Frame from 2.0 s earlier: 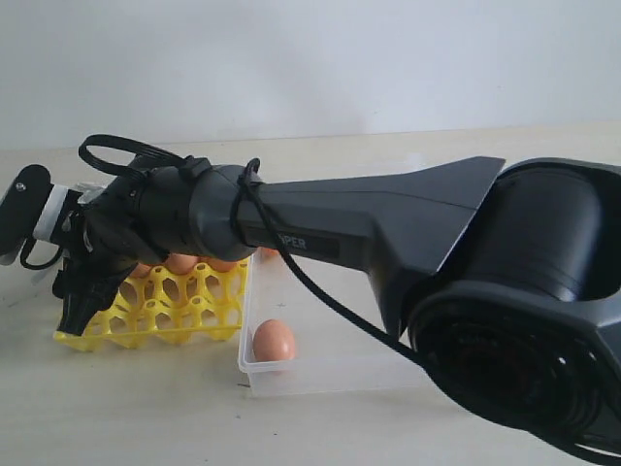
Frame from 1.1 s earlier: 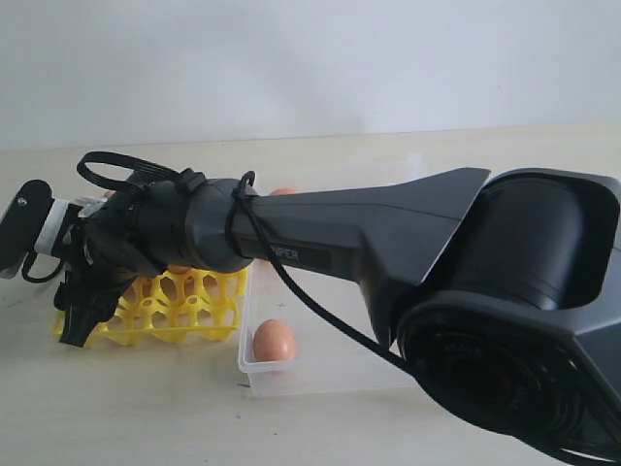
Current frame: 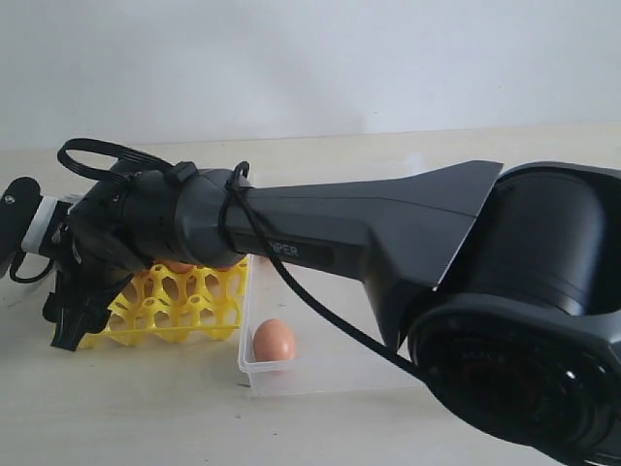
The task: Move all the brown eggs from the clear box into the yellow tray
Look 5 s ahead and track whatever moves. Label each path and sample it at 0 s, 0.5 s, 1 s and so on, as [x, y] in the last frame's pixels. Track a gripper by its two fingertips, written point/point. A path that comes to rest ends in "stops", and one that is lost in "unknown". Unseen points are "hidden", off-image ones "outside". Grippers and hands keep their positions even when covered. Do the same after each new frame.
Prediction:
robot's right gripper: [75, 309]/[105, 243] [177, 141]/[184, 133] [256, 277]/[298, 258] [251, 334]/[293, 320] [252, 346]/[292, 333] [252, 337]/[287, 324] [257, 222]/[293, 205] [140, 199]/[189, 181] [87, 185]/[132, 154] [54, 190]/[102, 159] [105, 247]/[148, 226]

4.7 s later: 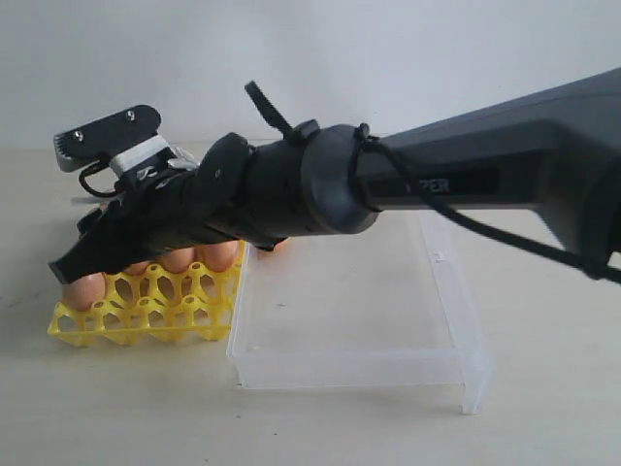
robot's right gripper: [86, 244]/[131, 220] [87, 275]/[129, 249] [78, 262]/[120, 236] [68, 270]/[107, 238] [105, 252]/[146, 226] [98, 233]/[142, 211] [61, 261]/[106, 240] [77, 277]/[118, 253] [87, 274]/[127, 251] [80, 273]/[134, 242] [117, 91]/[123, 89]

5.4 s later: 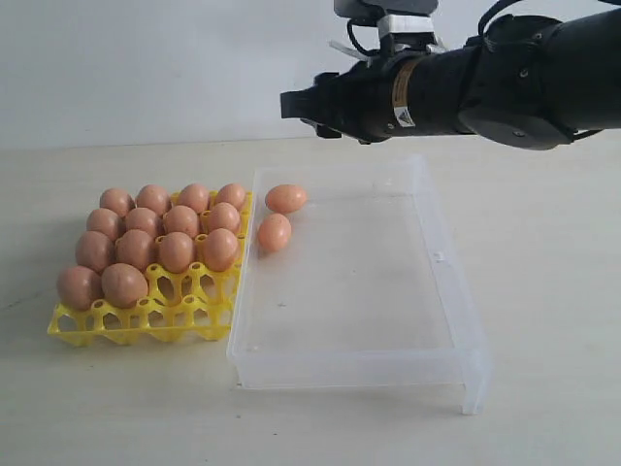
robot's right gripper: [298, 108]/[338, 108] [267, 161]/[285, 162] [271, 145]/[289, 144] [295, 166]/[310, 163] [259, 209]/[296, 210] [259, 218]/[294, 224] [256, 224]/[291, 232] [257, 199]/[290, 201] [179, 194]/[222, 177] [133, 266]/[175, 248] [134, 269]/[176, 253]

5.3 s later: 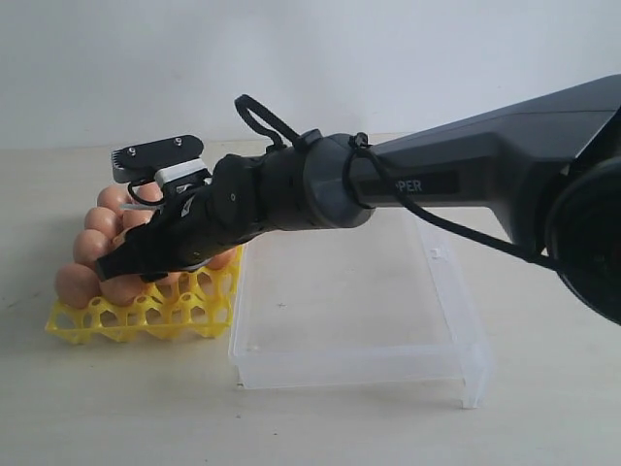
brown egg: hidden [281, 198] [281, 198] [281, 198] [281, 198] [281, 198] [281, 200] [280, 199] [262, 195] [240, 190] [218, 185]
robot's right gripper: [133, 262]/[175, 246] [124, 256]/[176, 237] [210, 119]/[216, 118] [281, 157]/[314, 175] [275, 175]/[304, 196] [279, 185]/[309, 215] [278, 181]/[306, 213] [270, 184]/[296, 215] [268, 184]/[289, 209] [265, 178]/[291, 198] [210, 144]/[250, 140]

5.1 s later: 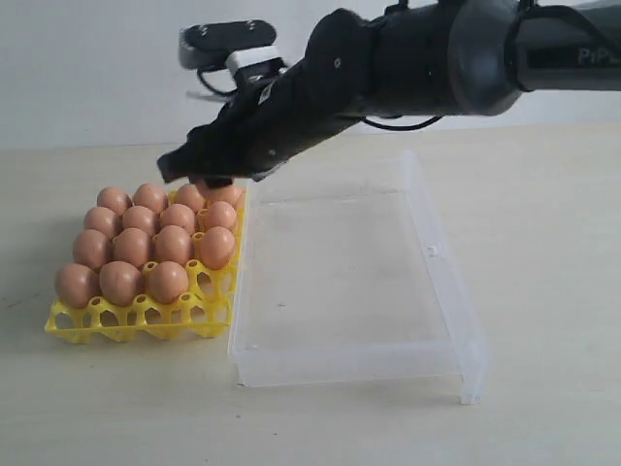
brown egg: [213, 184] hidden hidden hidden hidden hidden hidden [212, 278] stops
robot's right gripper: [192, 171]/[233, 159] [174, 230]/[212, 205] [181, 240]/[221, 225] [169, 249]/[208, 233] [186, 258]/[224, 240] [189, 261]/[227, 244] [188, 261]/[227, 244] [182, 261]/[232, 240] [235, 168]/[235, 168] [483, 111]/[483, 111] [572, 56]/[573, 56]

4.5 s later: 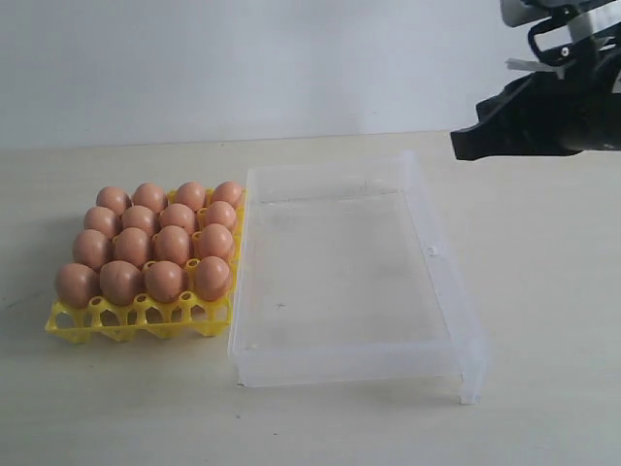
robot's right gripper: [483, 111]/[483, 111] [572, 56]/[573, 56] [619, 55]/[619, 54] outside outside outside outside stops

